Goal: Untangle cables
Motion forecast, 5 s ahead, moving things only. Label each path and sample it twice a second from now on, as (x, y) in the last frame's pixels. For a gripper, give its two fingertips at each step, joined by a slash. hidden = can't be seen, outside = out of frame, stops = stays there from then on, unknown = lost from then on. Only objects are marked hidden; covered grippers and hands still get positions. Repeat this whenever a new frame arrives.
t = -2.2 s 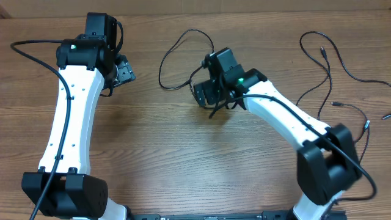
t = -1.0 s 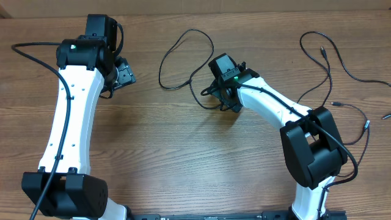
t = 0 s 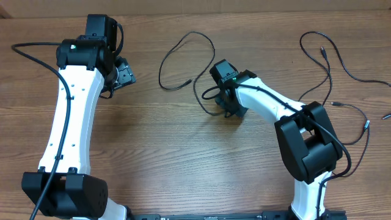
short black cable: (192, 72) (258, 78) (293, 86) (305, 92) (313, 94) (324, 94) (335, 95) (342, 95) (339, 92) stops
robot's left gripper: (101, 91)/(125, 80) (102, 90)/(125, 80) (102, 90)/(125, 79) (102, 90)/(125, 79) (102, 91)/(125, 81) (102, 91)/(125, 82) (109, 84)/(130, 74) (113, 83)/(134, 74) (131, 66)/(163, 66) (109, 113)/(144, 110) (108, 123)/(142, 119)
robot's right gripper: (235, 107)/(235, 107) (333, 72)/(333, 72) (306, 62)/(332, 77) (265, 77)/(290, 82) (269, 61)/(287, 68) (277, 71)/(277, 71) (344, 57)/(344, 57) (322, 61)/(348, 75) (252, 79)/(277, 77) (251, 108)/(280, 109) (265, 105)/(296, 106)

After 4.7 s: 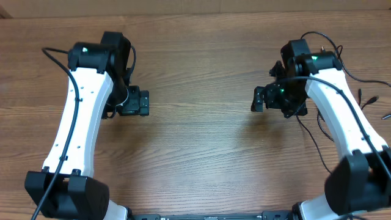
robot's left gripper: (109, 118)/(143, 115) (104, 128)/(139, 124) (99, 144)/(134, 140) stops
robot's right gripper: (254, 110)/(284, 112) (272, 107)/(306, 107) (288, 123)/(325, 123) (287, 126)/(324, 126) (293, 118)/(331, 118) (293, 115)/(331, 112) (292, 116)/(328, 114) (279, 124)/(312, 121) stops

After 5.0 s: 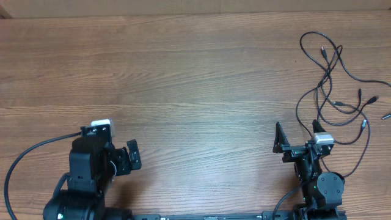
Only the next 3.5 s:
robot's left gripper: (99, 147)/(134, 142) (106, 137)/(137, 133) (101, 123)/(135, 124) (109, 127)/(142, 130) stops

